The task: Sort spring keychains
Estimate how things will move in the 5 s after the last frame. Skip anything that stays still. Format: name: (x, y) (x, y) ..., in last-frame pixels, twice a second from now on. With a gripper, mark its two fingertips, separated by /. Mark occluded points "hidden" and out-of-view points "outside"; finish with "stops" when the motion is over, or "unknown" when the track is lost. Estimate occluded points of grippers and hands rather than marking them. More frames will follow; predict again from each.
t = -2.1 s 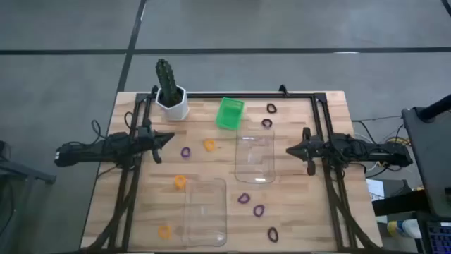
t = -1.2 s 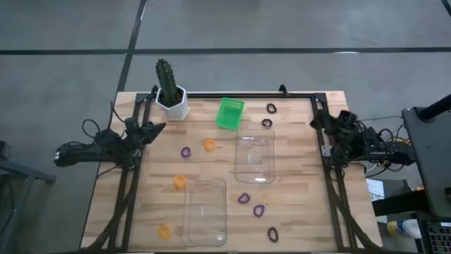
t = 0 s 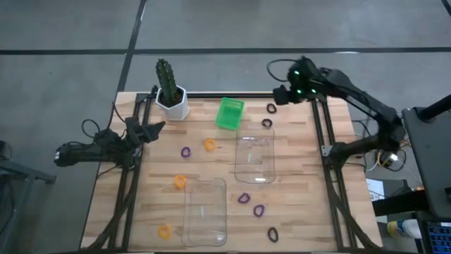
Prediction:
black spring keychain: (271, 108) (271, 108) (271, 108) (271, 108) (271, 108) (272, 108) (274, 107) hidden hidden (227, 113) (228, 114)
robot's right gripper: (276, 101)/(282, 101) (272, 106)/(281, 104) (275, 107)/(282, 104) (272, 105)/(280, 103) (273, 106)/(279, 104) (275, 110)/(280, 108) (276, 108)/(276, 108) (262, 102)/(262, 102) (241, 103)/(241, 103) (231, 110)/(232, 110) (229, 111)/(234, 109)

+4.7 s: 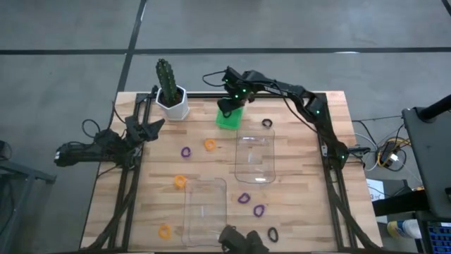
robot's right gripper: (228, 111)/(230, 110) (235, 111)/(241, 108) (249, 110)/(254, 106) (267, 115)/(274, 112) (271, 121)/(277, 119) (269, 123)/(275, 121) (268, 123)/(274, 122) (269, 119)/(270, 119) (262, 105)/(262, 105) (246, 100)/(246, 100) (233, 107)/(233, 107)

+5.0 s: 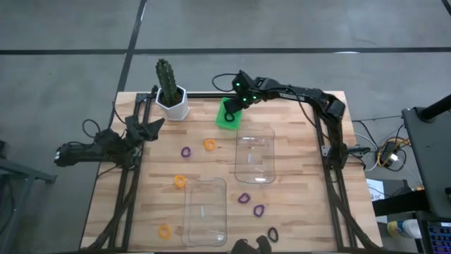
robot's right gripper: (233, 107)/(233, 107) (228, 113)/(232, 111) (227, 113)/(232, 109) (232, 127)/(234, 123) (253, 162)/(255, 157) (276, 196)/(279, 190) (277, 226)/(281, 222) (277, 232)/(280, 228) (273, 237)/(276, 233) (276, 232)/(276, 232) (270, 228)/(270, 228)

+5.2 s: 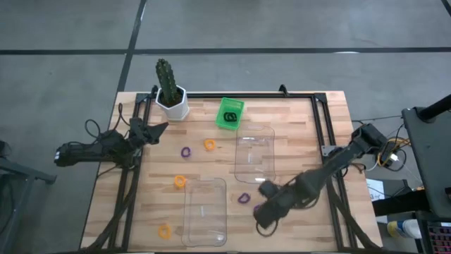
robot's right gripper: (263, 212)/(263, 212) (252, 152)/(252, 152) (246, 107)/(246, 107) (232, 104)/(232, 104) (231, 109)/(231, 109) (228, 110)/(232, 107) (230, 123)/(233, 119) (232, 139)/(233, 138) (242, 173)/(242, 173) (264, 208)/(264, 208) (264, 217)/(270, 213)

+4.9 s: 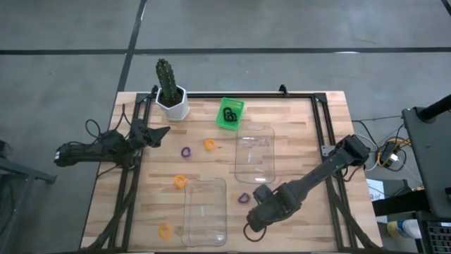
robot's right gripper: (264, 217)/(269, 213) (262, 215)/(268, 211) (263, 209)/(269, 205) (260, 210)/(266, 208) (262, 212)/(265, 211) (261, 215)/(261, 215) (255, 211)/(255, 211) (256, 181)/(256, 181) (254, 152)/(255, 152) stops

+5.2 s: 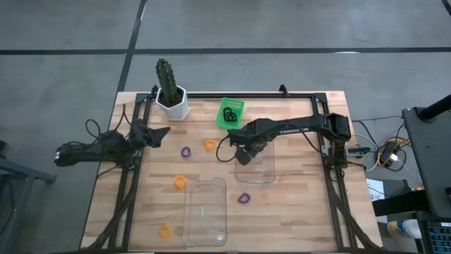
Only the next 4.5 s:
robot's right gripper: (253, 151)/(255, 149) (247, 164)/(251, 159) (244, 186)/(245, 181) (248, 211)/(247, 206) (244, 216)/(243, 208) (242, 211)/(242, 202) (243, 212)/(242, 204) (245, 217)/(245, 211) (244, 215)/(244, 207) (243, 208)/(243, 199)

